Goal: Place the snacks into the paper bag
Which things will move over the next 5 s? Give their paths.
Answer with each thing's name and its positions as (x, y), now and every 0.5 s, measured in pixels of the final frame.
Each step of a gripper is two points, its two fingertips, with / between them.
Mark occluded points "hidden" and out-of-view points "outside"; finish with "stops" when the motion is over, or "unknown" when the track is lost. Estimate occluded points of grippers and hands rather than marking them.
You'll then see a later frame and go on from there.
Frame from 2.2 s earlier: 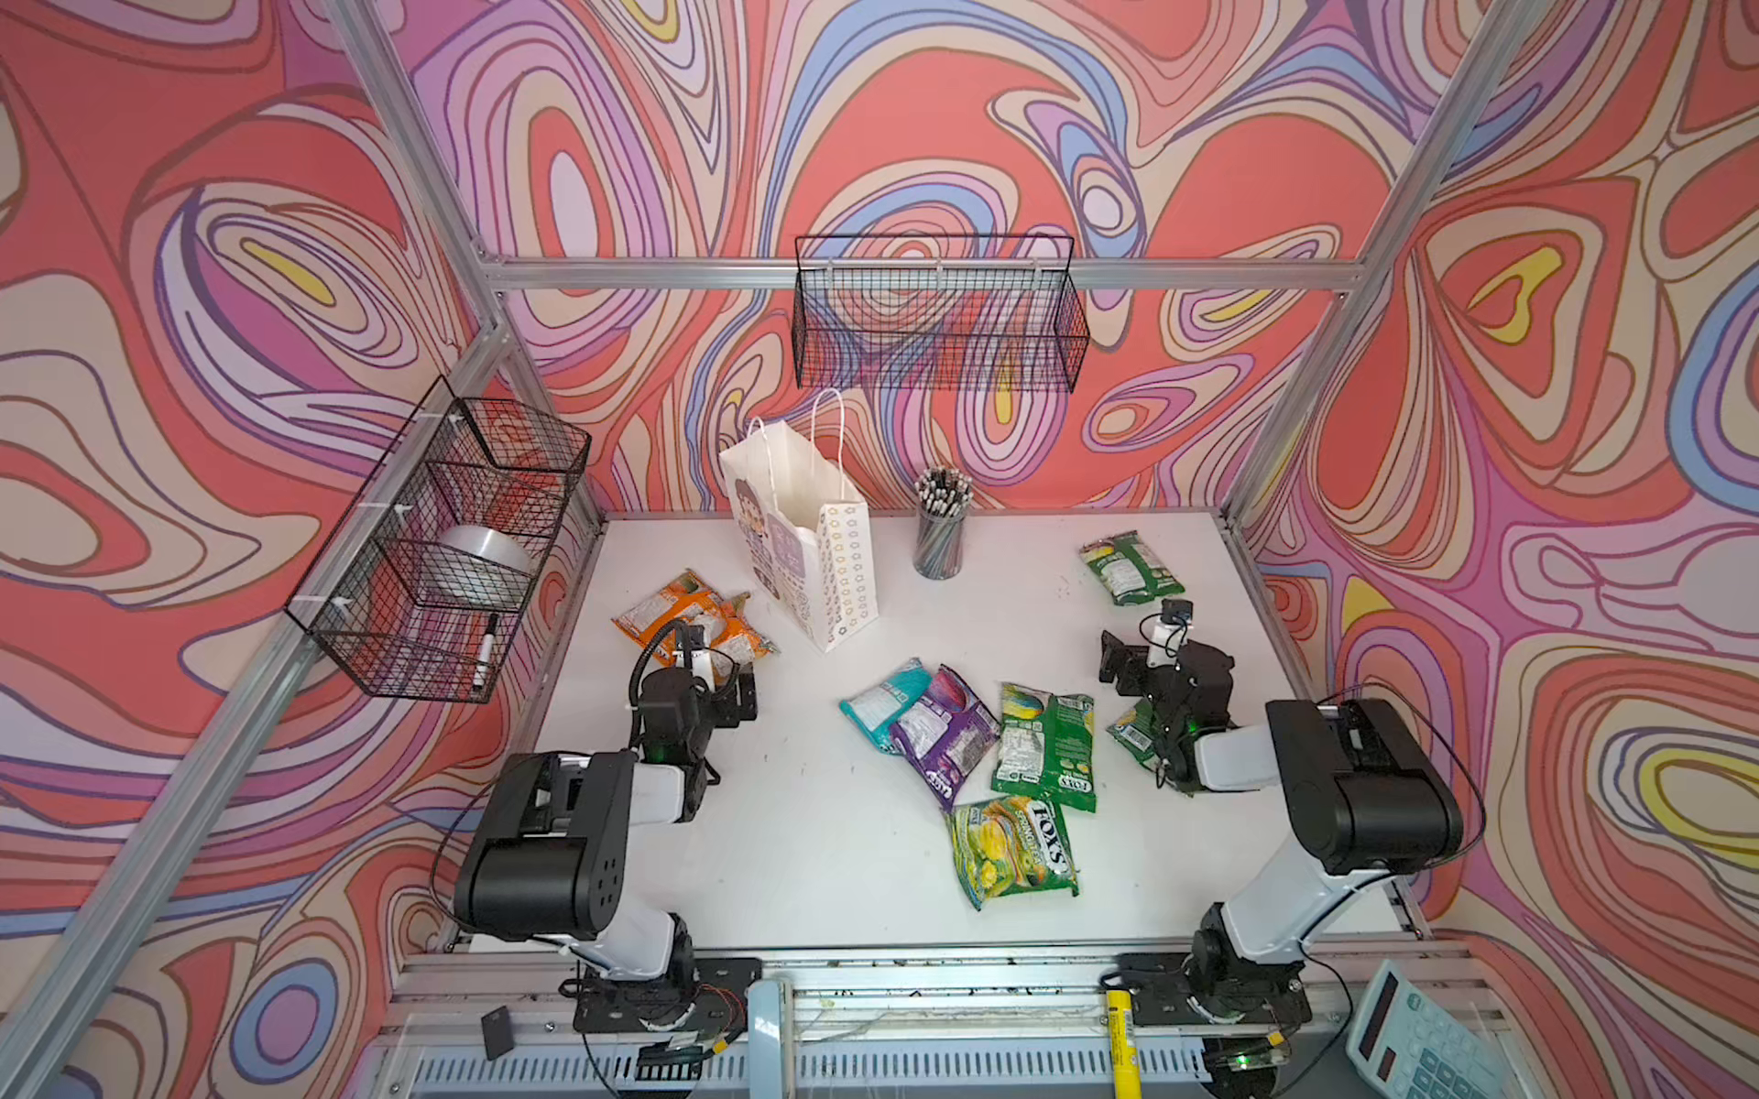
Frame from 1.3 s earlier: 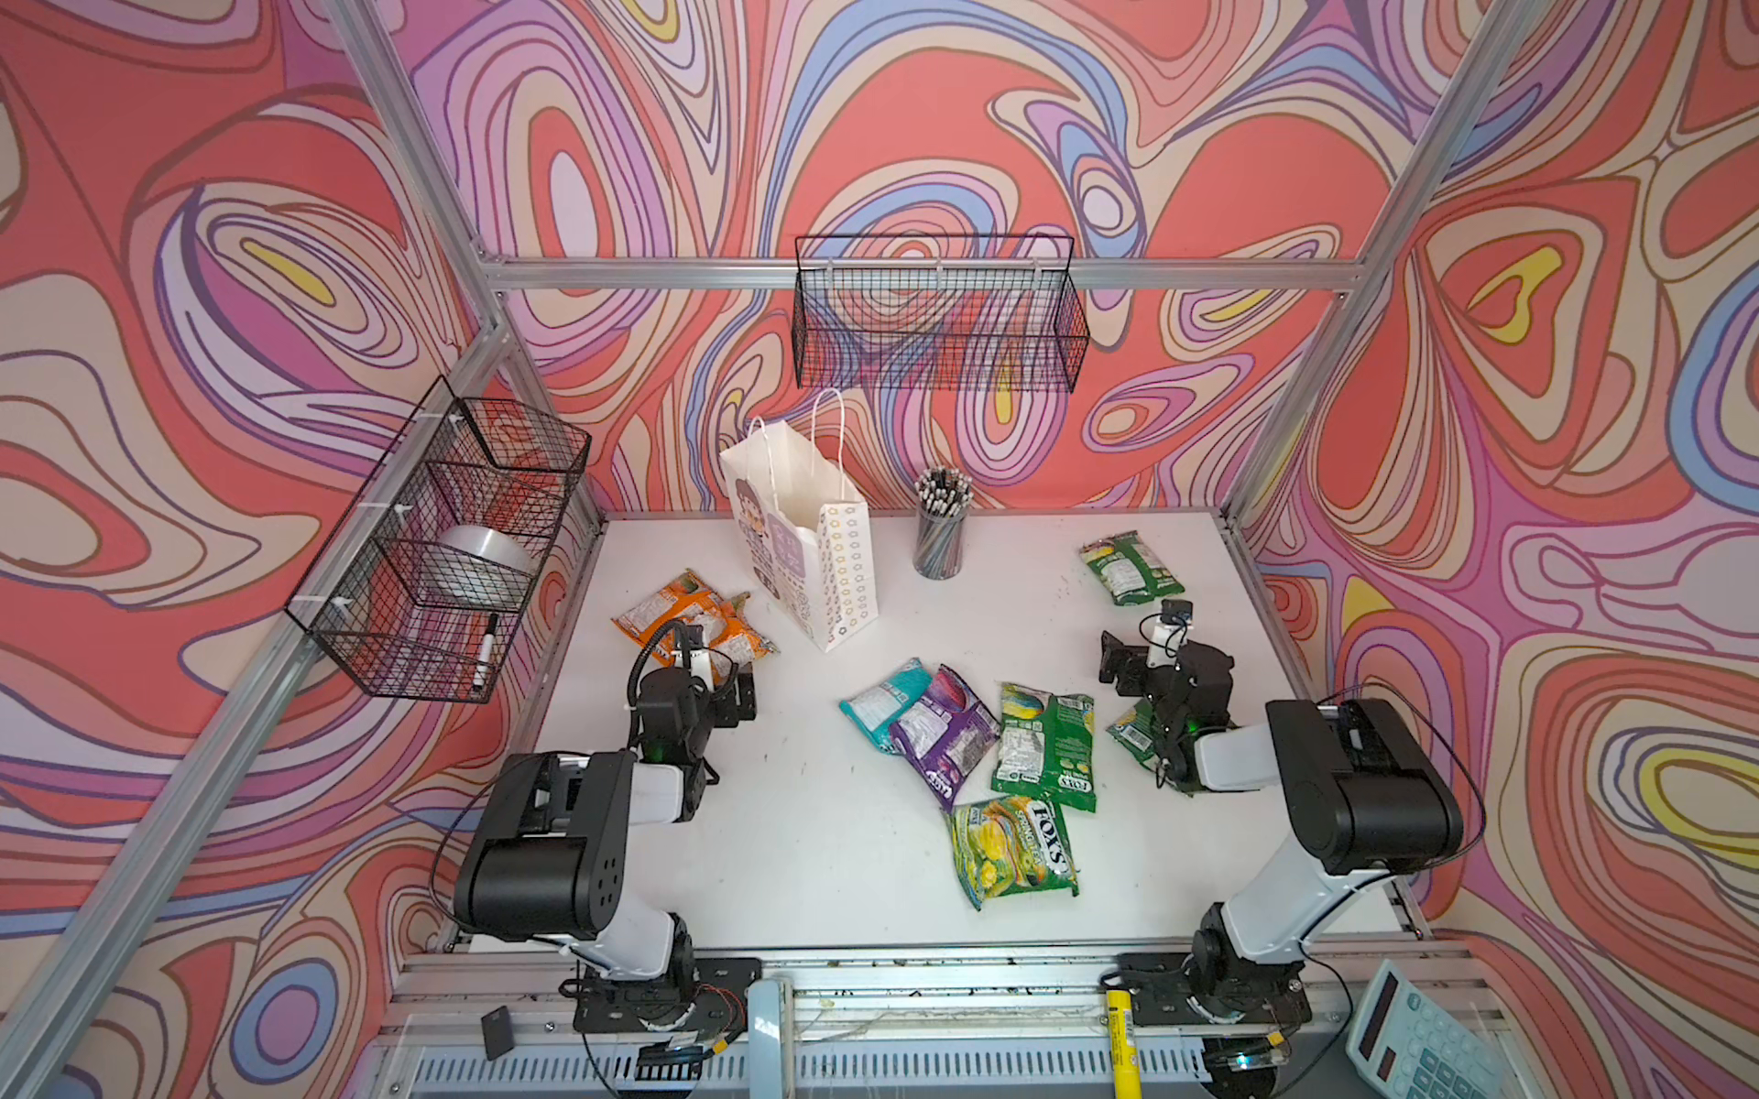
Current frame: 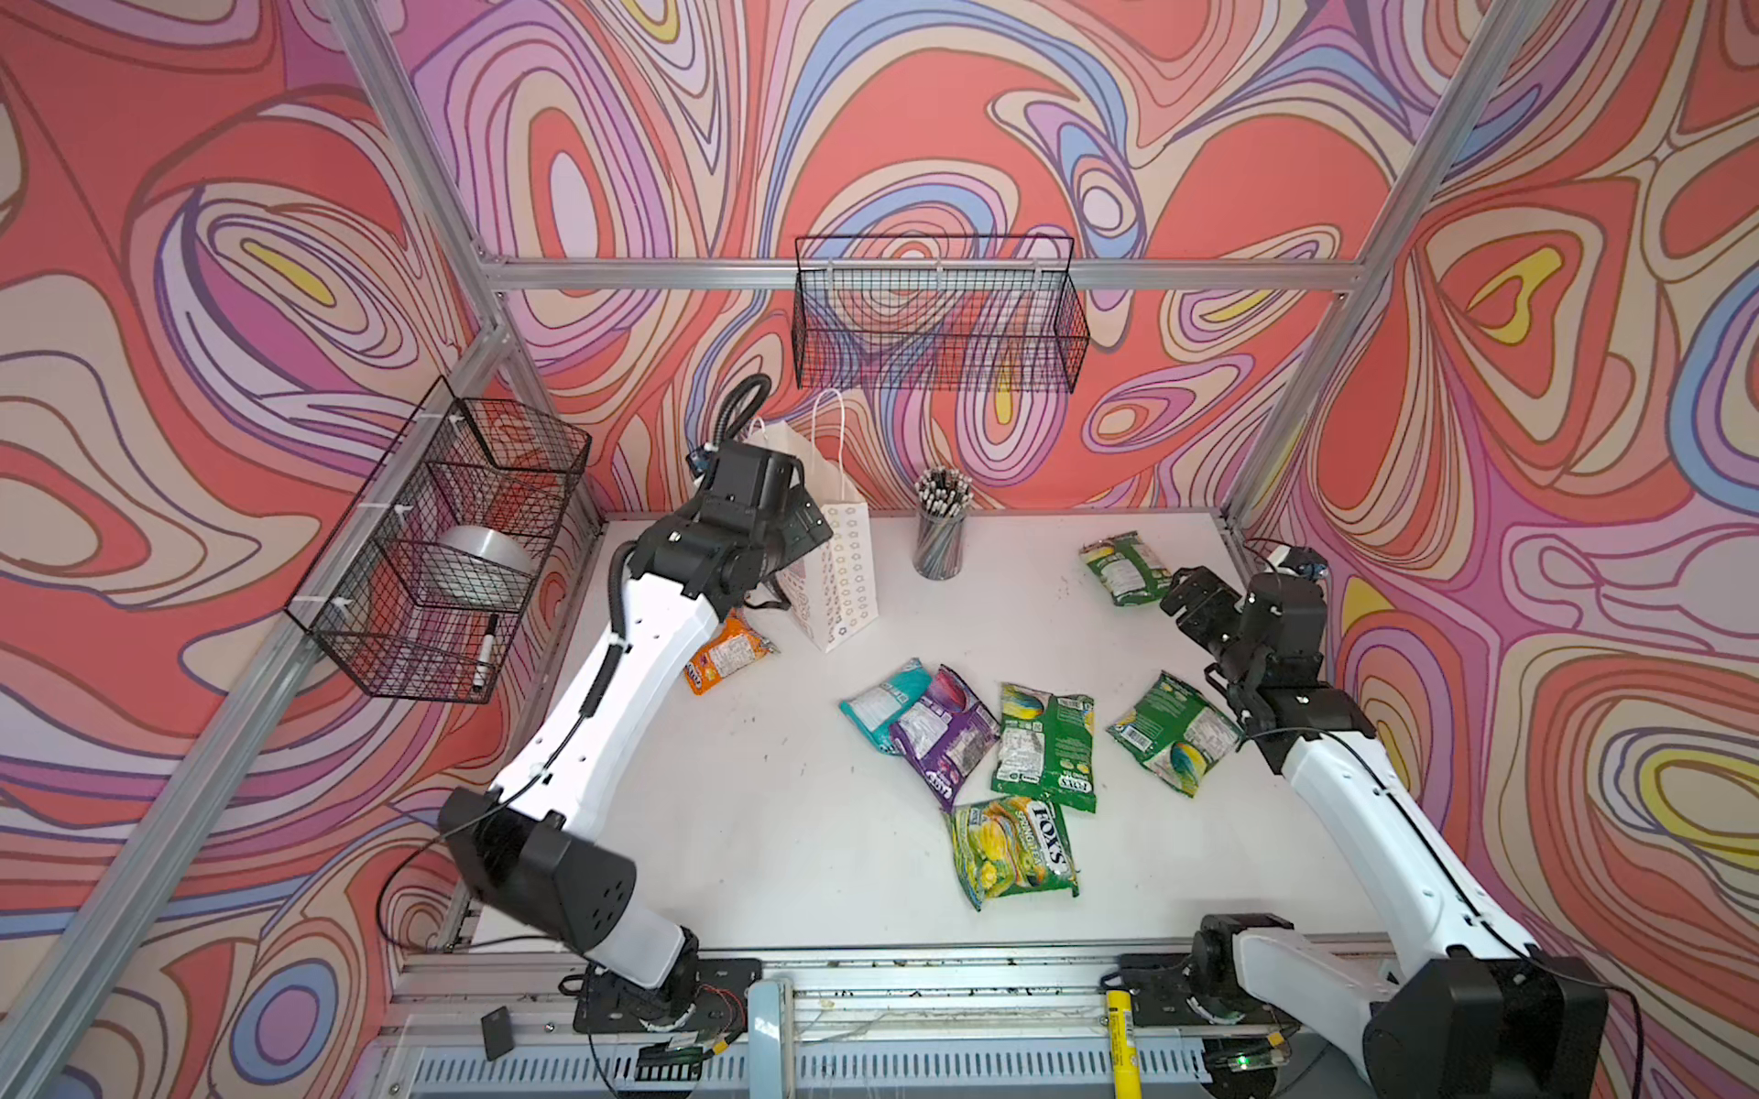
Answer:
white paper bag: (802, 530) (797, 539) (794, 545) (806, 581) (805, 657) (784, 699) stops
green snack packet: (1174, 734) (1174, 734) (1174, 734) (1174, 734) (1174, 734) (1174, 734) (1174, 734) (1173, 733) (1172, 732) (1170, 710) (1168, 658)
robot's left gripper: (743, 557)/(807, 516) (749, 522)/(788, 490) (757, 516)/(758, 515) (740, 482)/(742, 481) (745, 625)/(748, 624) (733, 685)/(735, 685) (726, 663)/(729, 662) stops
robot's right gripper: (1178, 573)/(1232, 614) (1188, 591)/(1245, 630) (1189, 597)/(1249, 635) (1180, 594)/(1240, 633) (1170, 630)/(1229, 669) (1163, 665)/(1220, 707) (1177, 692)/(1234, 740) (1171, 734)/(1226, 783) (1146, 711)/(1199, 755) (1164, 721)/(1179, 732) (1173, 715)/(1173, 715)

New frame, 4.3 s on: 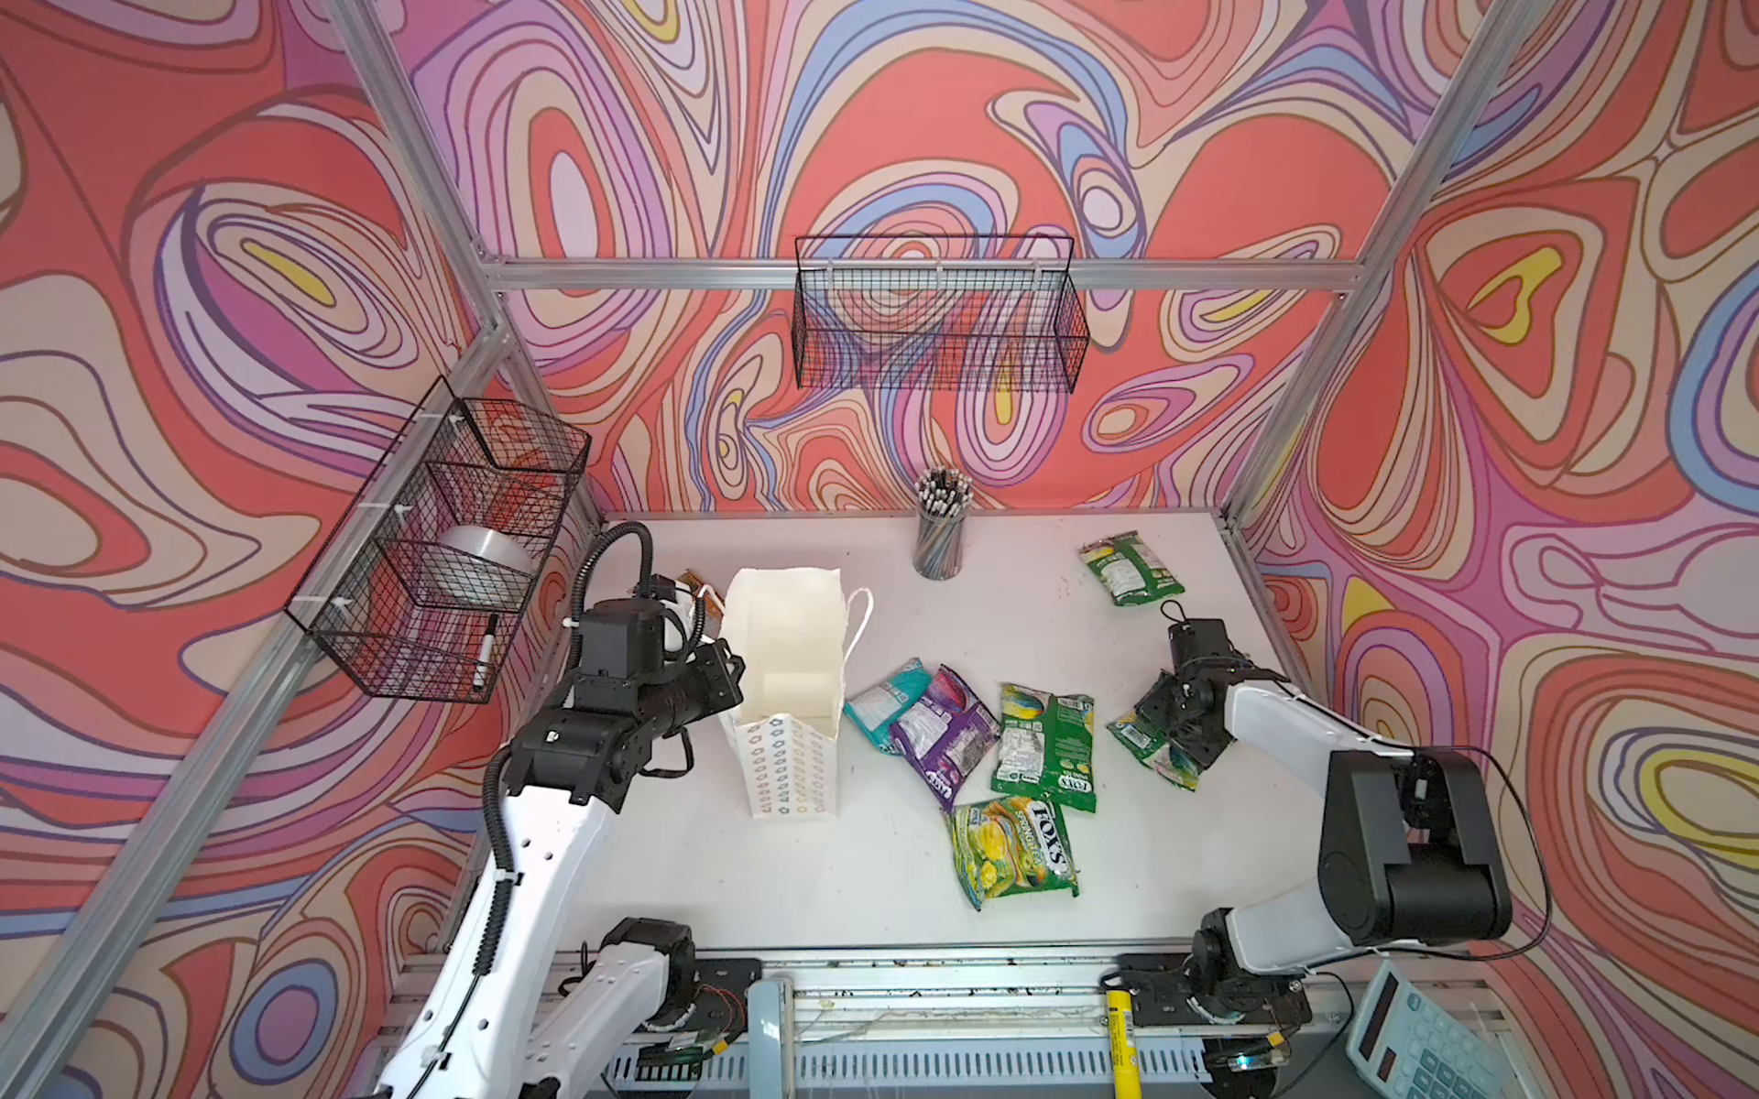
green snack packet: (1171, 731) (1169, 679) (1167, 627) (1132, 564) (967, 459) (772, 525) (770, 629) (788, 655) (797, 677) (809, 695) (796, 695)
robot's right gripper: (1154, 717)/(1189, 746) (1169, 718)/(1169, 718) (1181, 676)/(1181, 676) (1155, 559)/(1155, 559) (986, 464)/(986, 464) (795, 520)/(795, 520) (788, 623)/(788, 623) (828, 626)/(828, 626) (814, 619)/(835, 621) (786, 567)/(839, 561) (973, 503)/(1039, 508)

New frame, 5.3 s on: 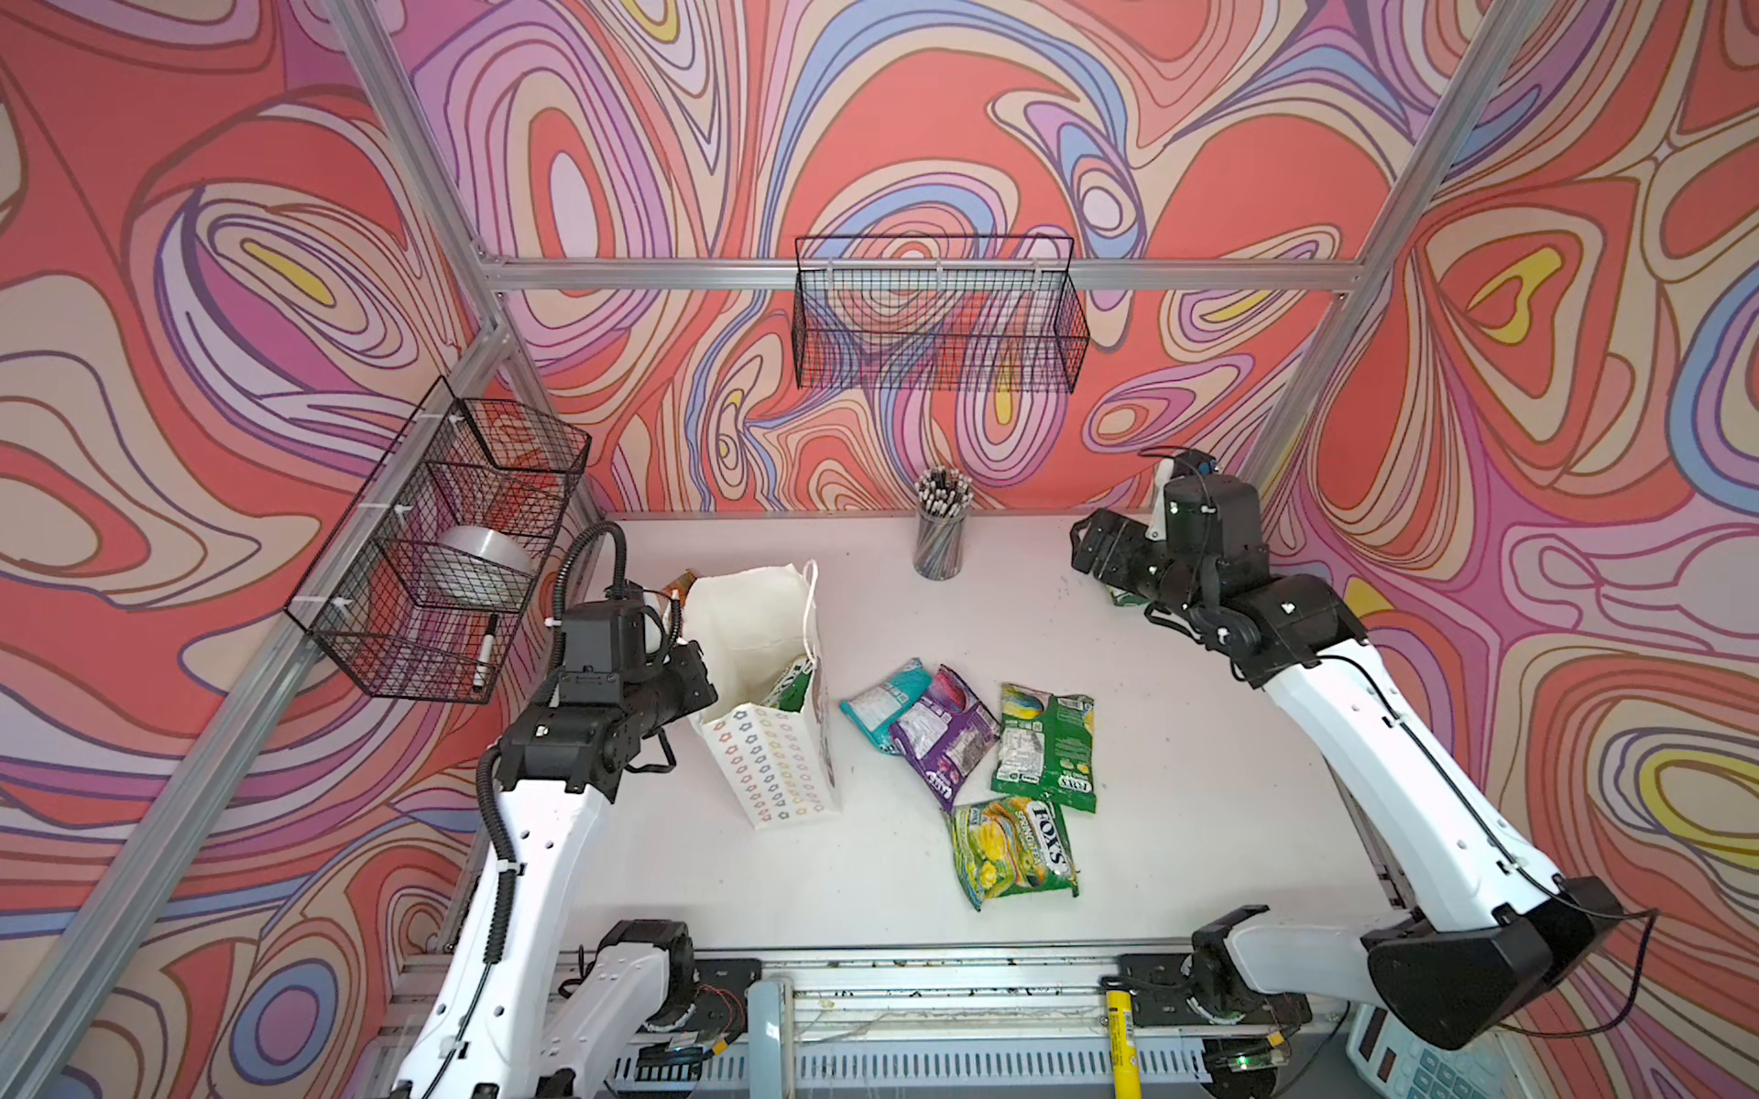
green snack packet: (1130, 569) (1130, 569) (1130, 569) (1127, 569) (1125, 569) (1124, 577) (1121, 598) (1130, 600) (1145, 555) (1095, 498) (964, 457)
robot's right gripper: (1074, 529)/(1136, 552) (1125, 581)/(1174, 622) (1141, 578)/(1182, 622) (1120, 561)/(1163, 595) (1122, 575)/(1155, 595) (1134, 594)/(1138, 597) (1140, 616)/(1144, 620) (1148, 616)/(1152, 620) (1165, 598)/(1169, 602) (1135, 504)/(1139, 507) (992, 473)/(997, 475)

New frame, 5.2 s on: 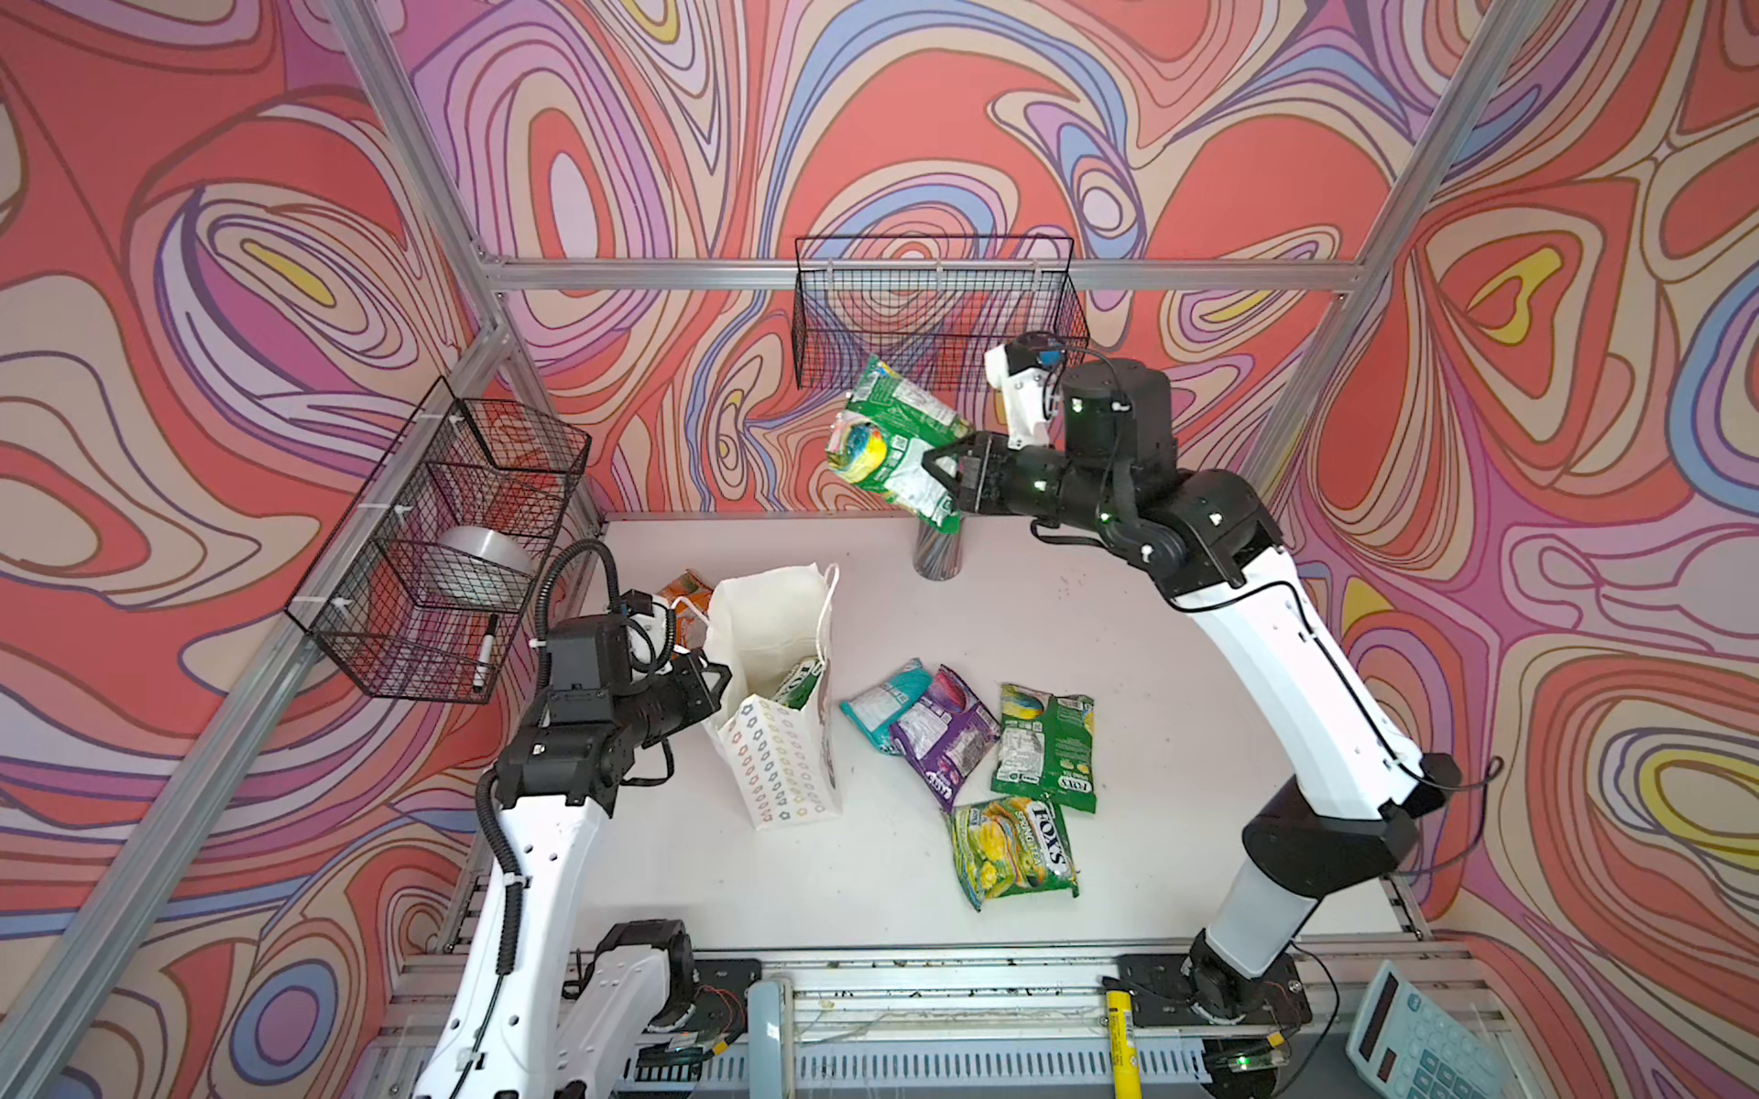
green snack packet: (901, 445) (837, 464) (772, 483) (767, 534) (778, 593) (778, 621) (795, 674) (802, 697) stops
robot's right gripper: (928, 459)/(934, 459) (799, 540)/(804, 539) (794, 526)/(801, 524) (757, 508)/(763, 508) (806, 602)/(811, 601) (809, 625)/(815, 623) (790, 634)/(816, 621) (768, 627)/(828, 592) (841, 539)/(918, 508) (1048, 596)/(1117, 615) (1041, 717)/(1102, 745)

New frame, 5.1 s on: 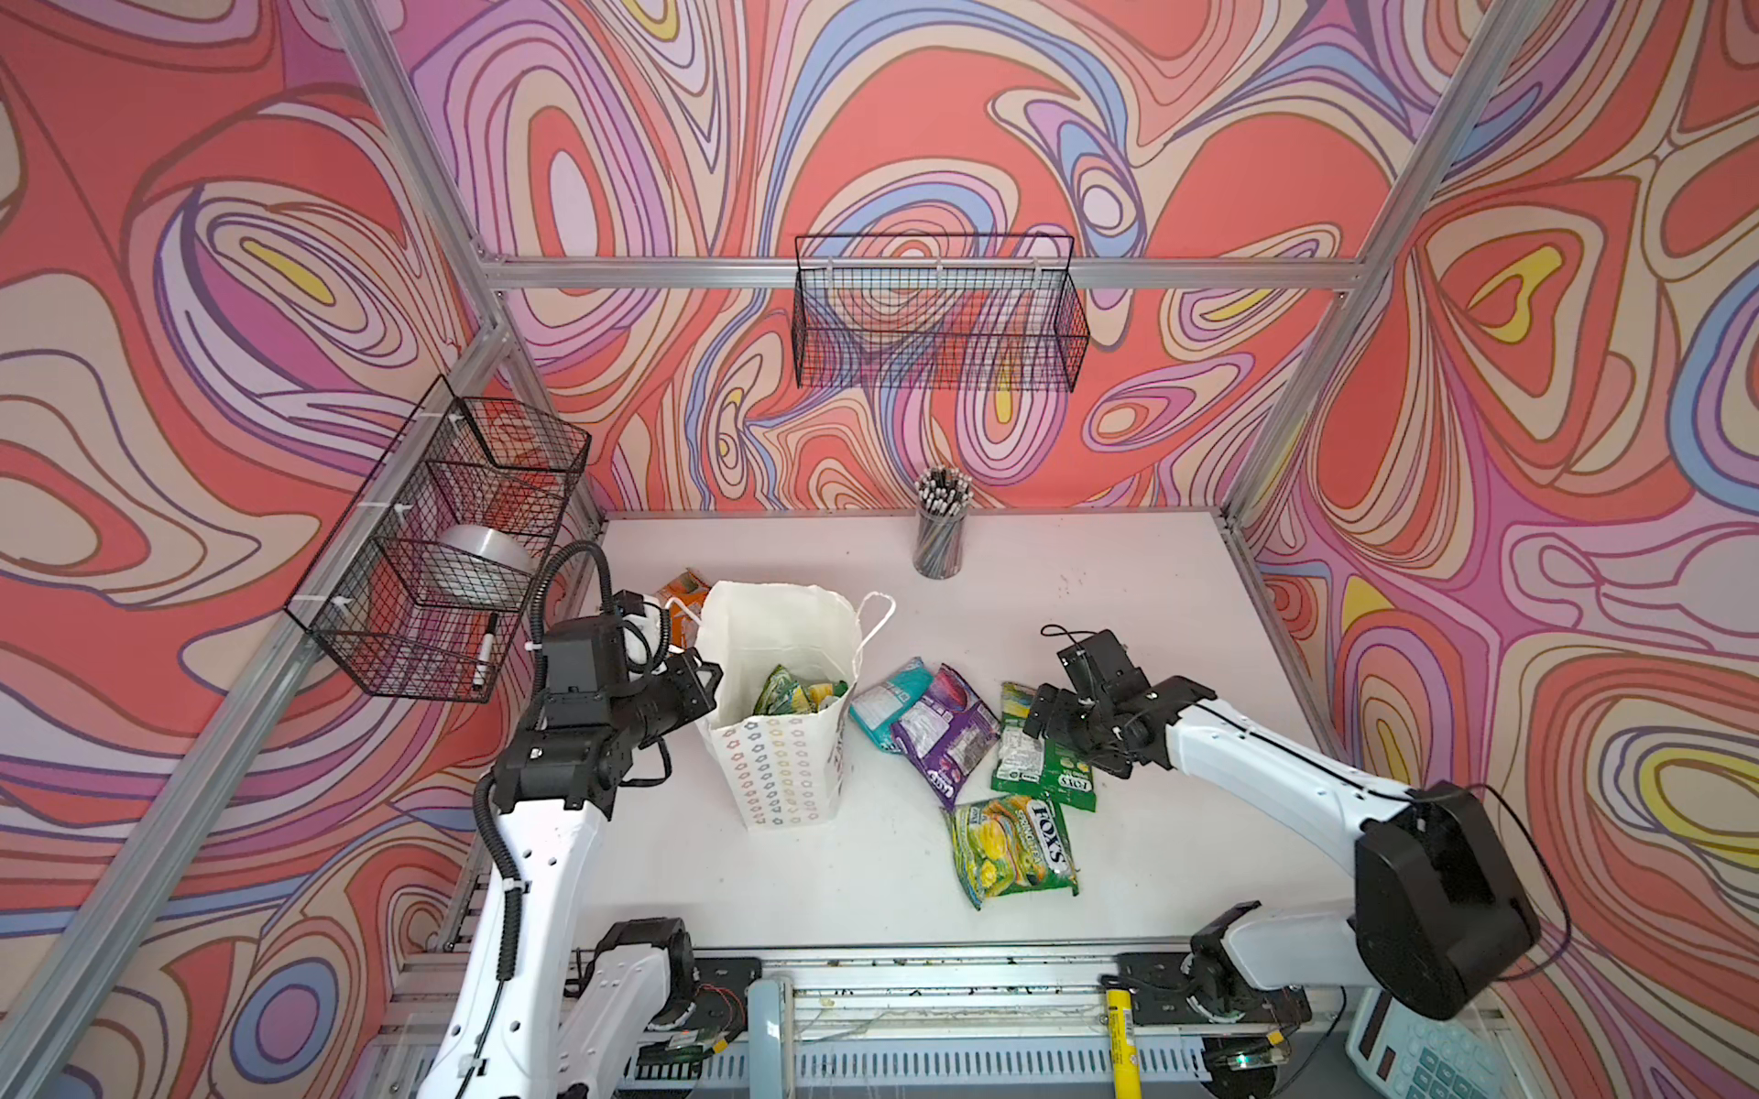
green snack packet: (1044, 745) (1044, 745) (1044, 745) (1044, 742) (1039, 745) (1037, 739) (1034, 734) (1040, 723) (1027, 690) (983, 614) (938, 539)
robot's right gripper: (1030, 722)/(1090, 750) (1017, 738)/(1079, 759) (1020, 738)/(1070, 755) (1037, 739)/(1052, 744) (1039, 730)/(1060, 736) (1016, 730)/(1080, 743) (1009, 726)/(1063, 740) (1031, 722)/(1039, 725) (1050, 713)/(1054, 714) (1054, 639)/(1058, 640) (999, 541)/(1003, 542)

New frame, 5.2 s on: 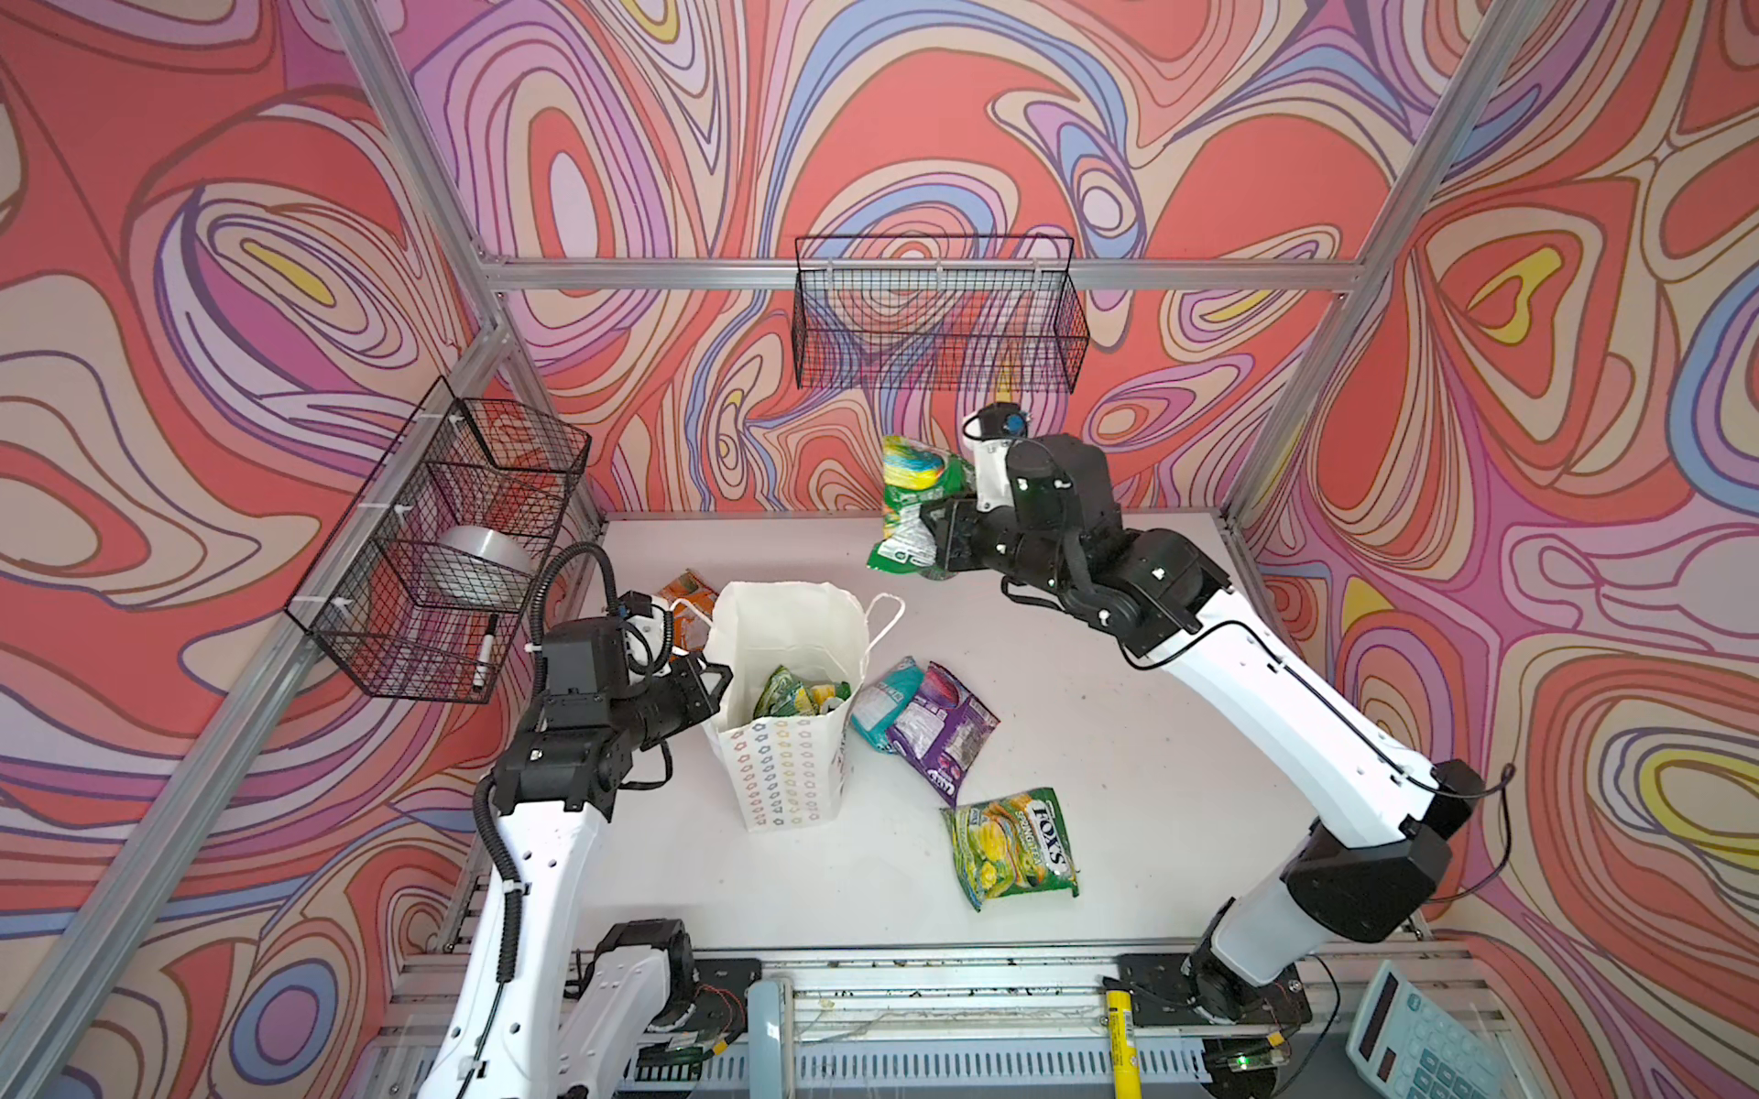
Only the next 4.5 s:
green snack packet: (921, 508) (822, 560) (776, 611) (783, 651) (792, 686) stops
robot's right gripper: (925, 510)/(929, 510) (789, 562)/(793, 561) (787, 617)/(791, 616) (786, 628)/(790, 628) (767, 641)/(792, 635) (747, 627)/(808, 604) (818, 575)/(890, 546) (972, 573)/(1047, 567) (1006, 694)/(1073, 702) (965, 783)/(1033, 781)

